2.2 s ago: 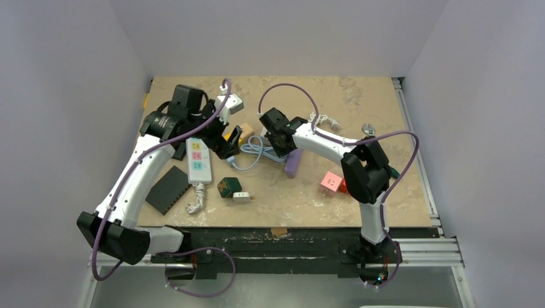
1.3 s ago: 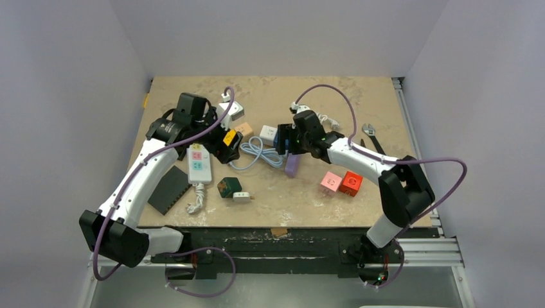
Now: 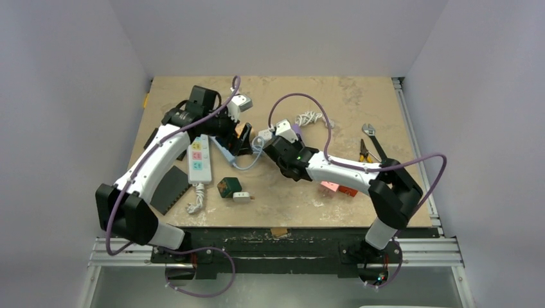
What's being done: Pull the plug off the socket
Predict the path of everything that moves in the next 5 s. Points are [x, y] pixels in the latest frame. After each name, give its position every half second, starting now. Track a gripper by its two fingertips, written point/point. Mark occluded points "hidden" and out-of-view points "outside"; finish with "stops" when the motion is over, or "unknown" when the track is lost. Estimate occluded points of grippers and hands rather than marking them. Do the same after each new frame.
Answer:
purple power strip: [292, 141] [296, 137] hidden hidden hidden hidden hidden hidden hidden hidden [343, 138]
blue cube socket: hidden hidden [284, 145] [287, 143] [287, 145] [285, 150] [284, 156] [284, 155] hidden hidden [285, 152]
white cube plug: [266, 137] hidden [278, 156] [285, 156] [289, 158] [293, 161] [297, 164] stops
small white plug adapter: [242, 197] [242, 197] [242, 197] [242, 197] [242, 197] [242, 197] [242, 197] [239, 210] stops
robot's left gripper: [239, 138]/[252, 152] [254, 129]/[266, 140] [245, 138]/[249, 163] [256, 150]/[257, 180] [264, 133]/[270, 160] [270, 145]/[270, 153] [264, 157]/[264, 158] [263, 175]/[263, 176] [271, 154]/[270, 155] [272, 160]/[272, 163] [263, 175]/[262, 179]
robot's right gripper: [298, 154]/[303, 152] [299, 143]/[304, 139] [294, 135]/[299, 130] [287, 123]/[292, 118] [284, 130]/[288, 125] [280, 141]/[284, 135] [276, 148]/[279, 142] [280, 129]/[284, 123] [324, 108]/[330, 106] [335, 125]/[341, 127] [338, 130]/[354, 136]

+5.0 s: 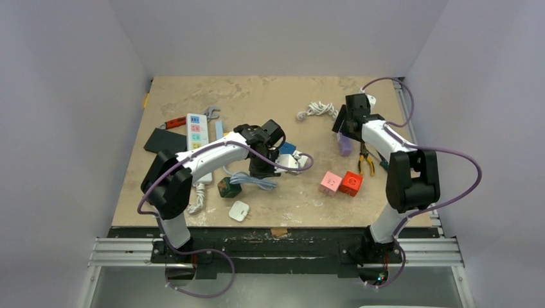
blue cube socket: [285, 152] [285, 152] [285, 152] [285, 152] [285, 152] hidden hidden [276, 123] [275, 121] [268, 124] [262, 125]
white cube plug: [298, 161] [298, 161] [298, 161] [298, 161] [297, 161] [293, 161] [285, 156] [281, 140] [275, 140] [264, 146] [257, 146]
dark green cube adapter: [229, 187] [227, 188] [217, 191] stops
robot's left gripper: [263, 175]/[262, 179] [262, 161]/[263, 174] [245, 140]/[250, 160] [231, 128]/[241, 146] [222, 124]/[234, 143] [187, 116]/[209, 129] [187, 117]/[208, 127] [218, 143]/[236, 157] [230, 132]/[247, 154] [244, 144]/[261, 160] [248, 140]/[265, 154]
robot's right gripper: [338, 130]/[354, 136] [331, 122]/[354, 128] [288, 134]/[310, 128] [276, 155]/[293, 141] [277, 163]/[293, 149] [279, 157]/[290, 149] [271, 149]/[283, 145] [271, 122]/[284, 124] [271, 128]/[285, 132] [261, 123]/[274, 127] [253, 125]/[267, 129]

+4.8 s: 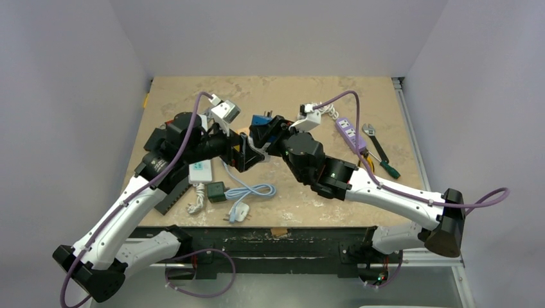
white cube plug: [258, 146] [256, 145] [255, 143] [254, 141] [254, 137] [253, 135] [253, 136] [254, 136] [255, 136] [250, 134] [244, 137]
robot's left gripper: [247, 142]/[264, 156] [252, 141]/[266, 153] [254, 143]/[268, 155] [256, 145]/[266, 154] [254, 143]/[264, 153] [254, 142]/[263, 151] [254, 143]/[263, 153] [253, 144]/[263, 156] [251, 148]/[267, 164] [247, 140]/[261, 155] [233, 133]/[251, 152]

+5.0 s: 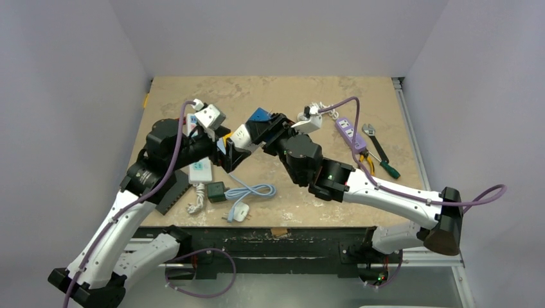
blue cube socket: [260, 120] [257, 123] [254, 125] [251, 124] [250, 124] [250, 124] [249, 124] [251, 125] [255, 127] [310, 87] [317, 99]
white cube plug: [244, 137] [244, 139] [243, 140] [241, 140] [241, 139] [241, 139] [241, 139] [242, 139] [244, 140] [239, 165] [244, 157]
robot's left gripper: [232, 132]/[250, 152] [234, 133]/[250, 154] [244, 132]/[258, 153] [248, 139]/[258, 156] [247, 139]/[256, 151] [246, 139]/[255, 151] [243, 139]/[253, 150] [244, 139]/[253, 152] [247, 140]/[255, 153] [242, 163]/[249, 175] [245, 150]/[253, 162]
robot's right gripper: [251, 121]/[262, 127] [251, 123]/[263, 127] [246, 128]/[258, 132] [242, 127]/[254, 131] [240, 127]/[253, 131] [235, 123]/[251, 128] [236, 120]/[247, 124] [242, 124]/[253, 127] [248, 123]/[258, 126] [300, 78]/[307, 85] [308, 99]/[319, 107]

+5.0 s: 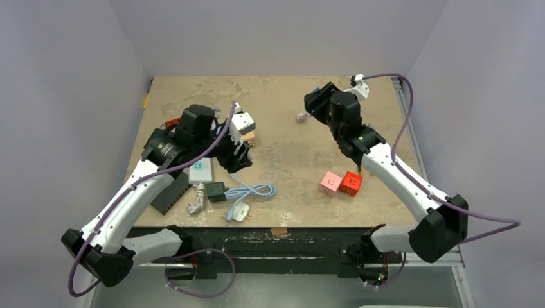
blue cube socket: [316, 97] [328, 139] [332, 148] [333, 148] [333, 148] [333, 148] [333, 148] [333, 148] [333, 148] hidden hidden
white cube plug: [244, 157] hidden hidden hidden [295, 187] stops
yellow cube socket: hidden hidden [232, 142] [232, 142] [232, 142] [232, 142] [232, 142] [232, 142] [232, 142] [243, 144] [256, 148]
beige cube plug: [246, 137] hidden [246, 137] [246, 137] [246, 137] [246, 137] [246, 137] [246, 137] [247, 137] [257, 142] [271, 150]
light blue power strip with cable: [220, 142] [220, 142] [220, 142] [220, 142] [220, 142] [220, 142] [220, 142] [220, 142] [221, 142] [232, 142] [246, 142]
robot's left gripper: [244, 150]/[252, 163] [279, 163]/[282, 176] [292, 179]/[293, 192] [298, 180]/[299, 193] [299, 176]/[302, 197] [290, 147]/[298, 168] [227, 113]/[244, 130] [207, 146]/[226, 152] [217, 159]/[235, 161] [228, 156]/[240, 160] [241, 160]/[247, 164]
robot's right gripper: [307, 96]/[318, 104] [320, 136]/[333, 141] [325, 150]/[337, 155] [326, 150]/[339, 156] [321, 137]/[341, 147] [322, 113]/[344, 124] [297, 121]/[321, 126] [270, 131]/[294, 129] [281, 130]/[306, 130] [287, 130]/[311, 131] [296, 136]/[321, 137]

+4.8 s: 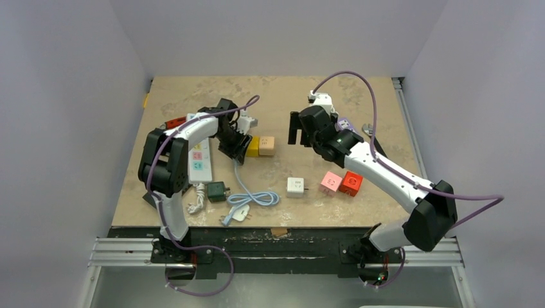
yellow cube socket: [252, 146] [263, 151] [265, 151] [265, 153] [262, 142] [260, 132] [261, 133] [260, 133] [258, 133] hidden hidden
beige cube plug: [267, 146] [279, 155] [279, 156] [279, 157] [274, 153] [271, 146] [272, 147] [271, 147] [268, 148] hidden hidden
light blue power strip with cable: [241, 142] [254, 143] [255, 143] [257, 144] [258, 131] [257, 120] stops
robot's left gripper: [236, 160]/[244, 164] [246, 159]/[252, 164] [242, 157]/[256, 167] [248, 162]/[252, 164] [243, 150]/[246, 153] [239, 136]/[242, 140] [240, 136]/[243, 140] [242, 139]/[245, 143] stops
robot's right gripper: [293, 133]/[317, 134] [293, 145]/[317, 141] [281, 147]/[301, 136] [290, 137]/[311, 129] [286, 141]/[305, 131] [276, 131]/[296, 118] [256, 149]/[273, 130] [256, 146]/[274, 127] [254, 147]/[271, 130] [254, 140]/[265, 130] [257, 144]/[268, 135]

